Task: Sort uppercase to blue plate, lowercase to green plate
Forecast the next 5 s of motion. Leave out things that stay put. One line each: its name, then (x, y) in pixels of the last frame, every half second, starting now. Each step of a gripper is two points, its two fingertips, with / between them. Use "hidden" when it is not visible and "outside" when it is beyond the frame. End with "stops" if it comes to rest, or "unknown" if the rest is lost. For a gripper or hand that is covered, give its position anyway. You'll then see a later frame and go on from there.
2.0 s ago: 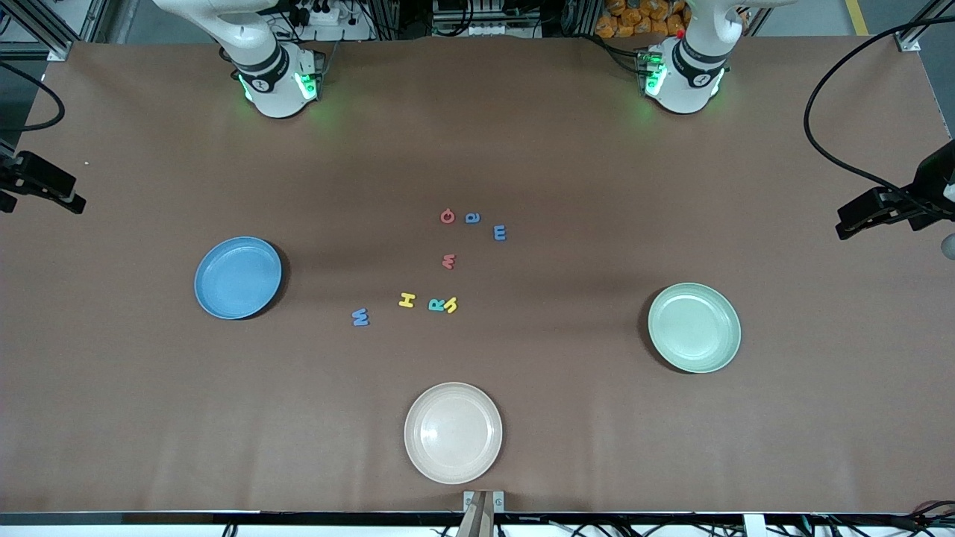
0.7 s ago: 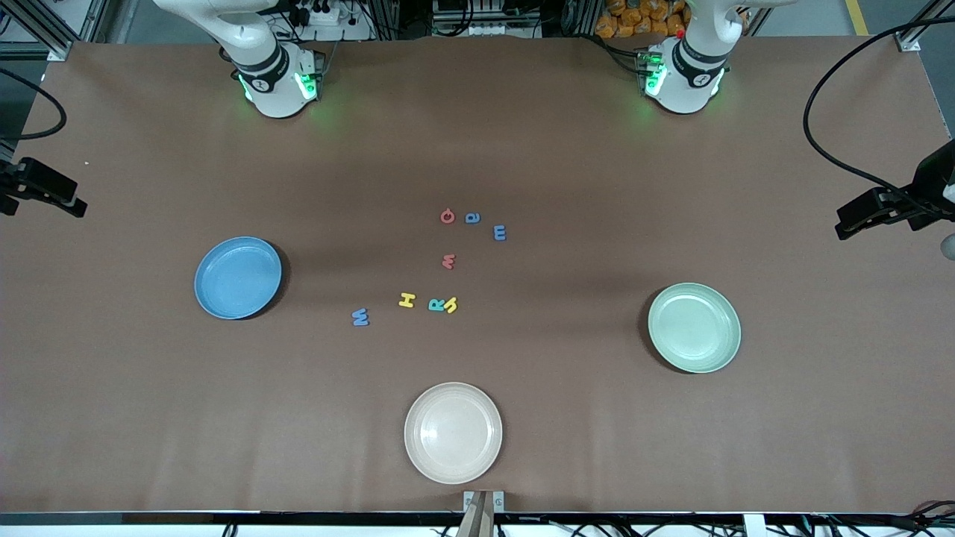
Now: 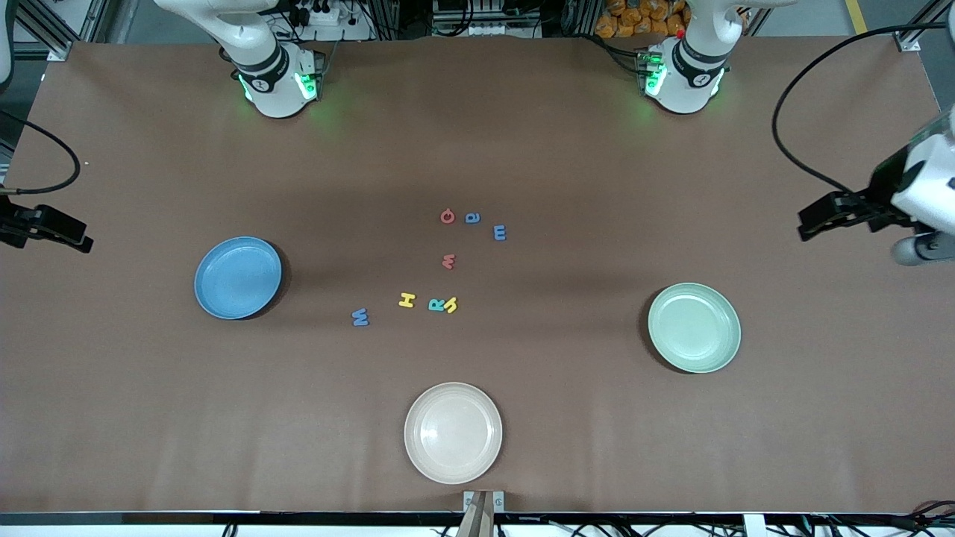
robot's left gripper: (802, 236)/(865, 227) (732, 241)/(789, 234) (687, 251)/(741, 246) (681, 256)/(734, 251) (648, 270)/(697, 268) (614, 260)/(662, 258) (605, 262)/(652, 261) (584, 266)/(629, 264) (554, 265)/(597, 261) (511, 259)/(551, 251) (492, 263)/(530, 253)
robot's right gripper: (30, 243)/(90, 248) (107, 277)/(160, 282) (165, 303)/(213, 312) (197, 314)/(242, 326) (226, 317)/(264, 336) (259, 322)/(294, 344) (283, 324)/(314, 350) (307, 324)/(329, 358) (319, 325)/(333, 362) (338, 315)/(346, 352) (350, 309)/(357, 346)

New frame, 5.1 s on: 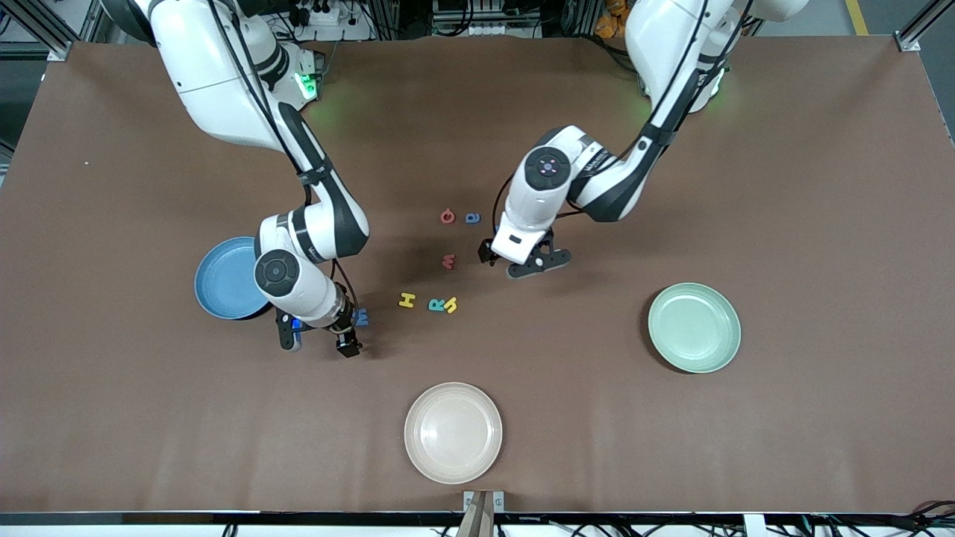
blue foam letter M: (360, 318) (360, 318) (360, 318) (360, 318) (353, 324) (322, 338) (305, 341) (285, 332) (267, 315) (246, 299) (228, 282)
robot's left gripper: (491, 263)/(528, 252) (481, 254)/(517, 243) (476, 251)/(512, 242) (477, 243)/(513, 236) (480, 236)/(513, 231) (483, 235)/(513, 231) (486, 235)/(511, 232) (488, 235)/(509, 232) stops
robot's right gripper: (350, 309)/(358, 346) (358, 307)/(365, 343) (360, 307)/(367, 342) (362, 313)/(368, 339) (358, 320)/(361, 337) (319, 333)/(321, 350) (308, 333)/(311, 352) (289, 325)/(293, 344) (265, 306)/(272, 324) (249, 294)/(258, 310) (226, 277)/(237, 291)

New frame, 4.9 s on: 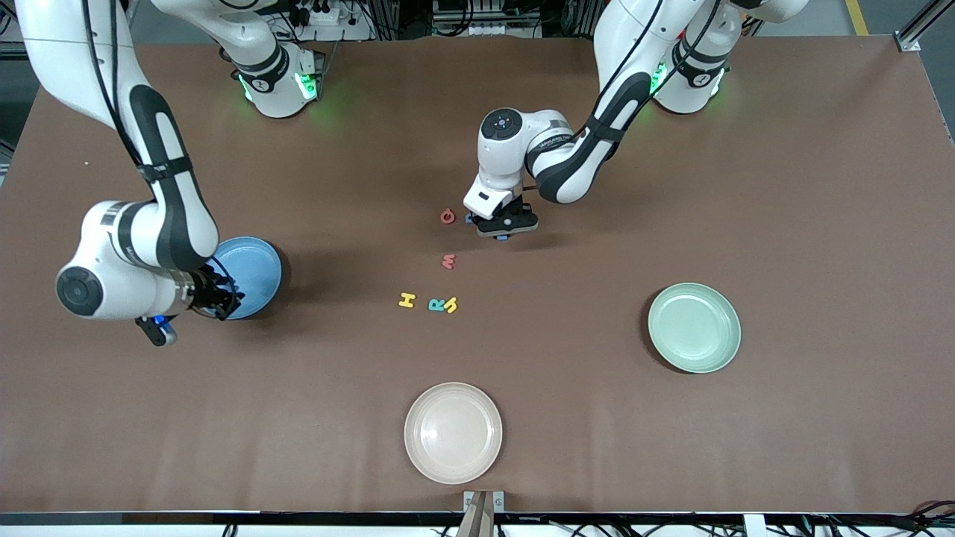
robot's left gripper: (494, 235)/(505, 234) (494, 236)/(504, 235) (502, 247)/(513, 245) (531, 261)/(542, 259) (585, 283)/(597, 282) (658, 303)/(671, 302) (696, 310)/(709, 310) (695, 323)/(708, 323) (689, 329)/(701, 329) (684, 333)/(700, 332) (670, 326)/(694, 323)
robot's right gripper: (231, 282)/(241, 296) (225, 269)/(237, 282) (227, 268)/(239, 281) (212, 268)/(223, 280) (217, 278)/(229, 290) (221, 279)/(233, 290) stops

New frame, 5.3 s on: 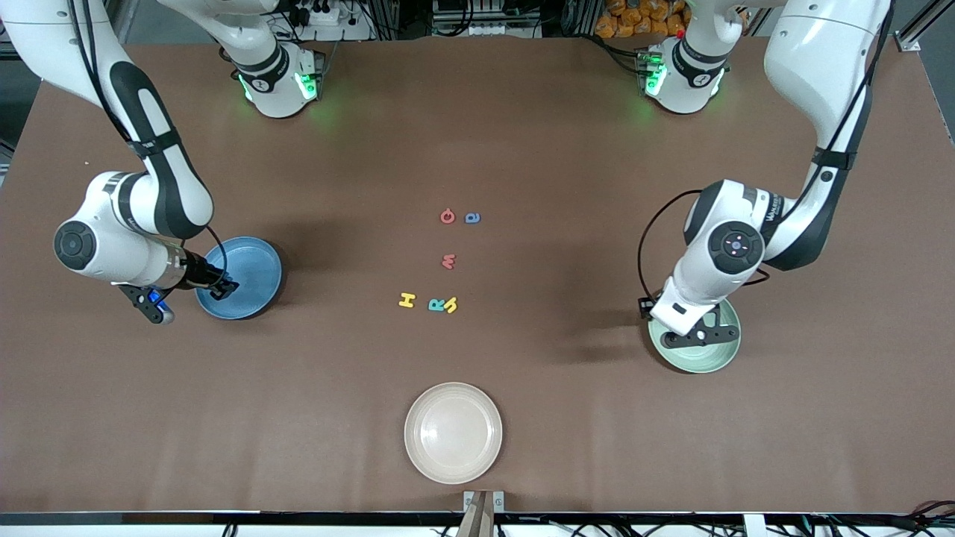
robot's left gripper: (652, 319)/(678, 316) (618, 306)/(650, 301) (585, 289)/(621, 283) (544, 265)/(579, 257) (515, 244)/(550, 235) (482, 222)/(515, 213) (469, 215)/(501, 209) (462, 216)/(493, 211) stops

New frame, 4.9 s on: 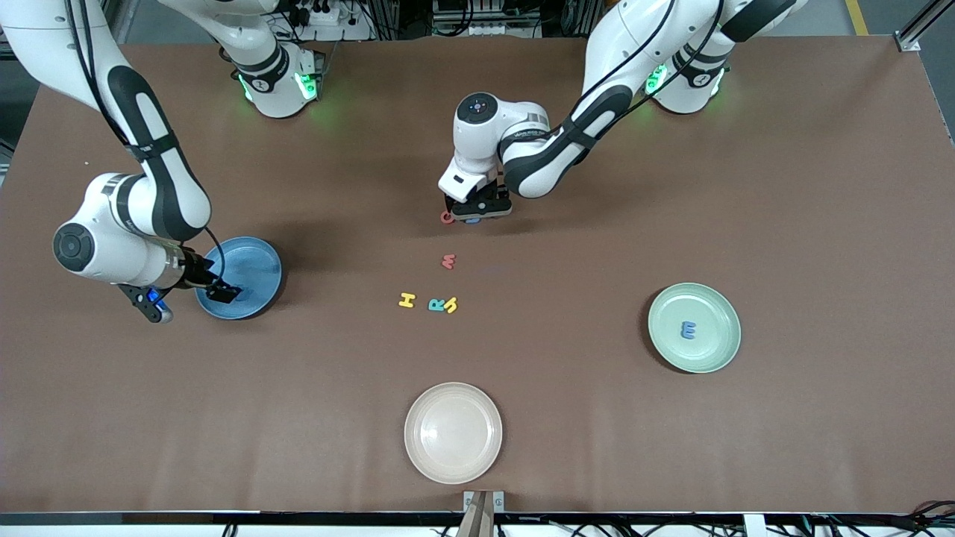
blue foam letter g: (472, 218) (472, 218) (472, 218) (472, 218) (472, 218) (472, 218) (474, 221) (481, 230) (503, 255) hidden hidden
robot's left gripper: (461, 218)/(489, 215) (460, 216)/(487, 213) (462, 220)/(487, 217) (462, 220)/(483, 218) (464, 220)/(483, 218) (467, 220)/(483, 218) (467, 220)/(481, 219) (472, 232)/(486, 230) (500, 261)/(515, 260) (543, 282)/(560, 282) (598, 301)/(615, 301)
robot's right gripper: (212, 266)/(237, 291) (212, 266)/(237, 291) (212, 266)/(237, 291) (212, 266)/(237, 291) (212, 266)/(237, 291) (213, 266)/(238, 292) (226, 271)/(249, 299) (243, 280)/(264, 310) (269, 292)/(287, 324) (306, 302)/(318, 338) (347, 294)/(351, 333)

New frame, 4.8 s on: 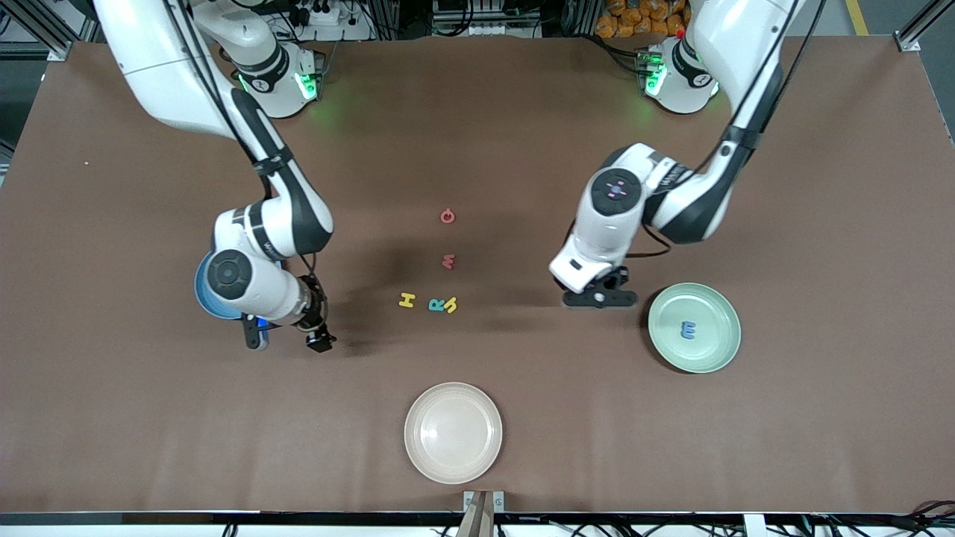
yellow foam letter H: (406, 300) (406, 300) (406, 300) (406, 300) (406, 300) (406, 300) (406, 300) (406, 303) (406, 308) (369, 313) (321, 319)
robot's left gripper: (573, 293)/(590, 293) (632, 310)/(649, 311) (678, 315)/(696, 317) (686, 318)/(703, 319) (681, 320)/(701, 321) (679, 320)/(703, 321) (678, 320)/(702, 322) (676, 321)/(701, 322) (666, 321)/(695, 321) (656, 320)/(687, 319) (617, 307)/(647, 306)
robot's right gripper: (322, 301)/(331, 339) (375, 278)/(379, 318) (392, 287)/(391, 326) (399, 291)/(393, 328) (407, 288)/(398, 325) (411, 287)/(400, 323) (411, 289)/(398, 324) (412, 292)/(401, 324) (409, 303)/(405, 316) (383, 317)/(379, 330) (328, 317)/(325, 332)

